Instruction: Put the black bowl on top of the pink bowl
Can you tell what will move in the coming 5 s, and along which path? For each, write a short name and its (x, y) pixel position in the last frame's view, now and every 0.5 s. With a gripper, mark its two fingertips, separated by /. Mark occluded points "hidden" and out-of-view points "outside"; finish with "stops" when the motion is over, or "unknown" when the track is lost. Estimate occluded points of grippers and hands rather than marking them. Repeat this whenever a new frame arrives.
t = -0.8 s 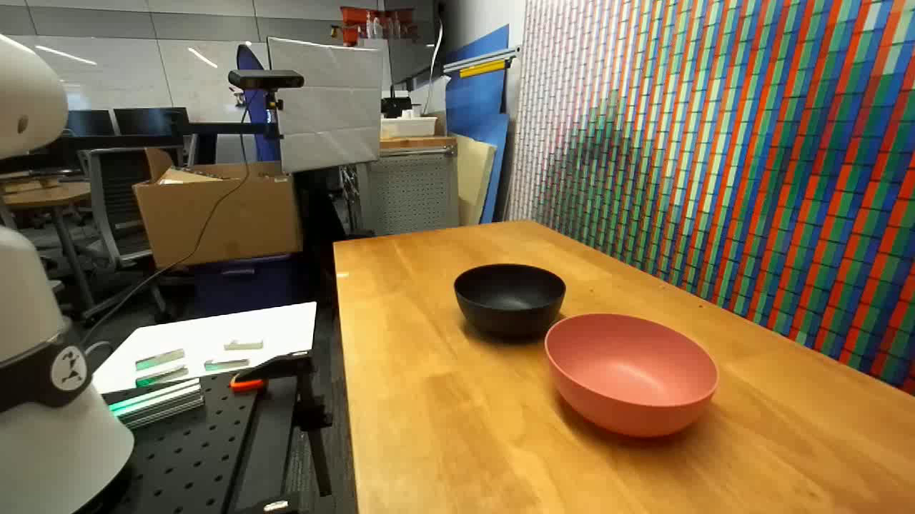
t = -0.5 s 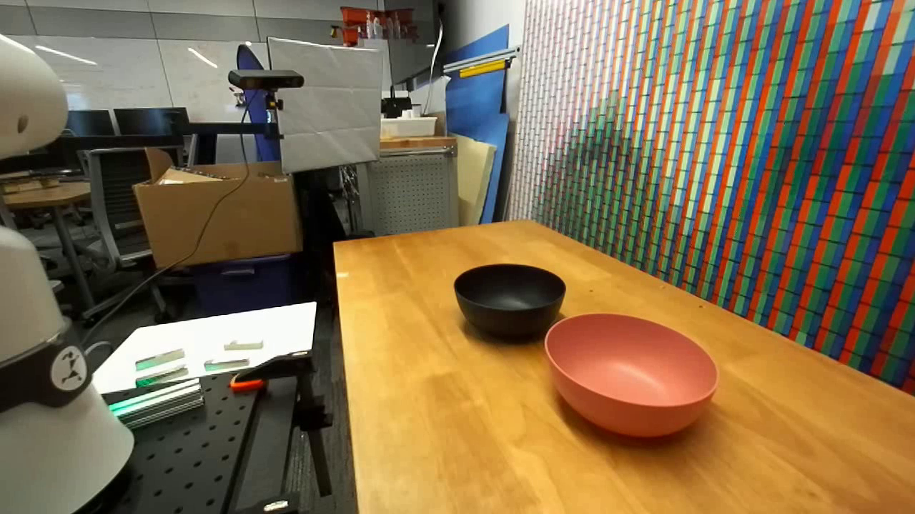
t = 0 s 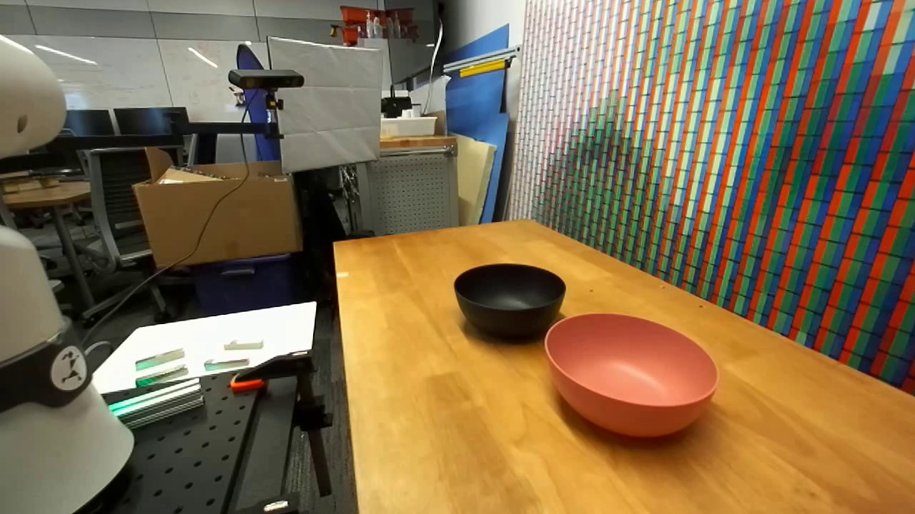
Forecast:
black bowl: (509, 301) (509, 301) (509, 301) (509, 301) (509, 301) (515, 299) (530, 296) (555, 291) (608, 264) (615, 291) (623, 317)
gripper: outside (525, 75)/(494, 93) (531, 230)/(504, 224) (546, 290)/(521, 272) (548, 317)/(526, 295) (546, 327)/(533, 315) (555, 321)/(553, 318) (575, 308)/(572, 306) (632, 271)/(630, 269) (665, 298)/(663, 296) (647, 338)/(645, 335)

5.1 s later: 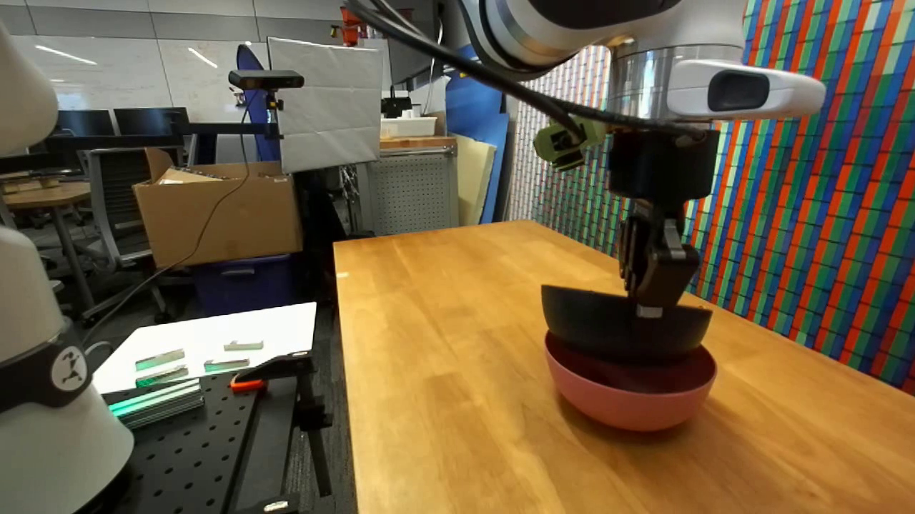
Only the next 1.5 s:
black bowl: (625, 324) (631, 357) stops
gripper: (642, 339)/(639, 333) (658, 331)/(637, 303) (671, 205)/(631, 190) (619, 93)/(571, 99)

